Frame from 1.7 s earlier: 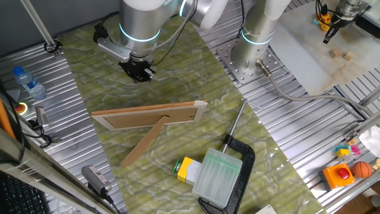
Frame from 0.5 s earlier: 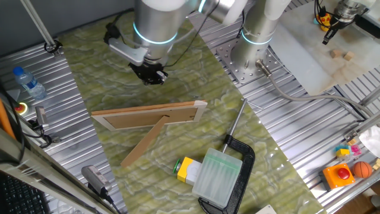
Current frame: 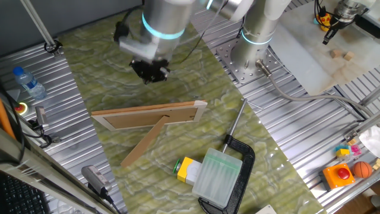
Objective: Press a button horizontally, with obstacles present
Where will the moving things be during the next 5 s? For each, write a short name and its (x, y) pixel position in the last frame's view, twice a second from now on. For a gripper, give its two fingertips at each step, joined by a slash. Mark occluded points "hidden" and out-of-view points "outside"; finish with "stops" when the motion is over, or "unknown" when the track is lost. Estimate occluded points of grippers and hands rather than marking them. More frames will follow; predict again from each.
gripper: (146, 82)/(146, 82) (151, 79)/(151, 79) (157, 98)/(157, 98) (160, 121)/(160, 121) (156, 130)/(156, 130) (159, 145)/(159, 145) (166, 156)/(166, 156) (168, 156)/(168, 156) (167, 156)/(167, 156) (166, 153)/(166, 153) (163, 153)/(163, 153)

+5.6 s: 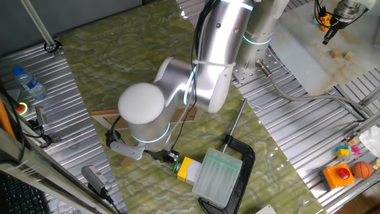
gripper: (164, 160)/(164, 160) (167, 163)/(167, 163) (169, 165)/(169, 165) (169, 165)/(169, 165) (170, 166)/(170, 166) (171, 166)/(171, 166) (171, 166)/(171, 166) (168, 164)/(168, 164) (168, 164)/(168, 164) stops

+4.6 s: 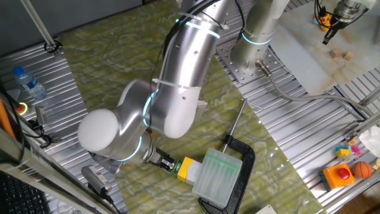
yellow and grey switch box with green button: (189, 171) (189, 171) (189, 171) (189, 171) (189, 174) (189, 174) (190, 174) (190, 175) (191, 176) stops
gripper: (169, 163)/(169, 163) (172, 164)/(172, 164) (172, 162)/(172, 162) (174, 162)/(174, 162) (176, 162)/(176, 162) (175, 162)/(175, 162) (175, 164)/(175, 164) (176, 165)/(176, 165) (176, 166)/(176, 166) (177, 169)/(177, 169) (176, 169)/(176, 169)

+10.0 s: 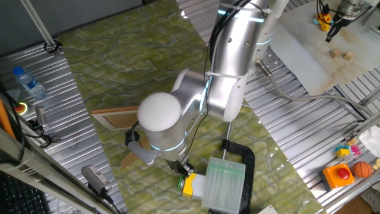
gripper: (181, 171)/(181, 171) (178, 170)/(178, 170) (176, 169)/(176, 169) (175, 169)/(175, 169) (175, 169)/(175, 169) (174, 168)/(174, 168) (174, 168)/(174, 168) (174, 168)/(174, 168) (175, 168)/(175, 168) (172, 170)/(172, 170) (166, 178)/(166, 178)

